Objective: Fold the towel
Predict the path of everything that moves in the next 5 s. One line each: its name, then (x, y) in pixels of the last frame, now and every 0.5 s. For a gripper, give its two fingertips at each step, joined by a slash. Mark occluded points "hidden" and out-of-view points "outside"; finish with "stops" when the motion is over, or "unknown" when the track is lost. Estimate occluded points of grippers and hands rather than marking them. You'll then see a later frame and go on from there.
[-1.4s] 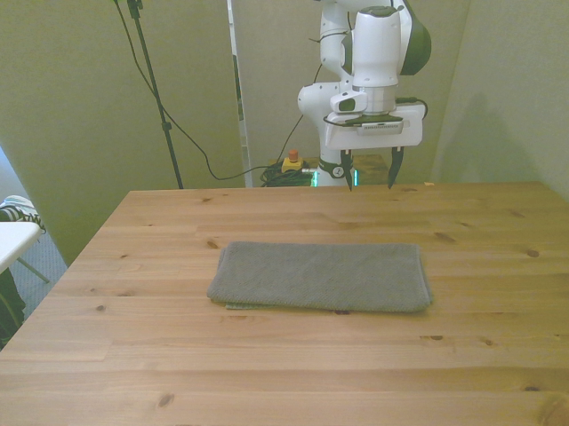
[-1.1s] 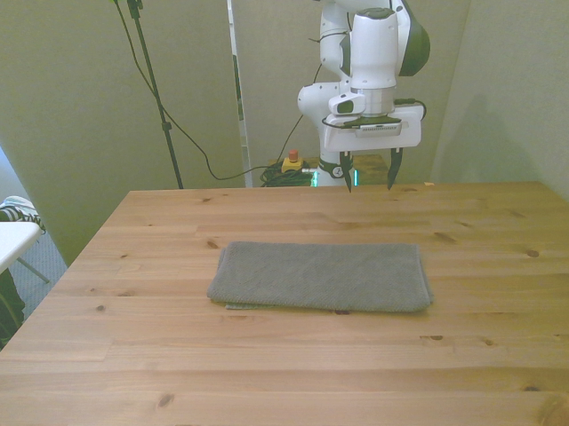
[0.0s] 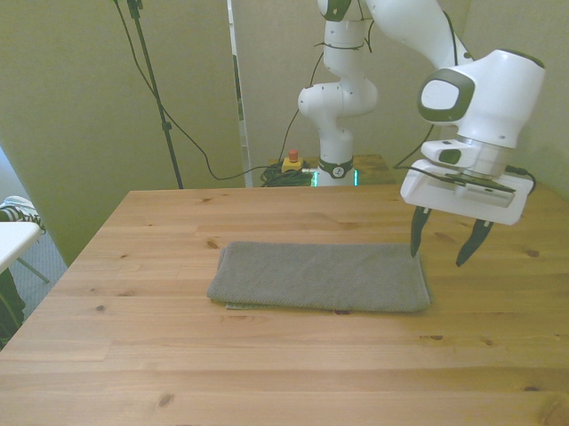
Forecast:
gray towel: (320, 277) (320, 277) (320, 277) (320, 277) (319, 276) (318, 276) (315, 275) (306, 271) (294, 268) (283, 264) (277, 267)
gripper: (417, 254)/(459, 263) (422, 264)/(461, 278) (406, 267)/(444, 282) (379, 265)/(417, 281) (376, 266)/(410, 281) (381, 271)/(398, 278) (386, 271)/(389, 272) (371, 242)/(372, 242) (327, 232)/(329, 232) (297, 231)/(299, 231) (271, 235)/(272, 236)

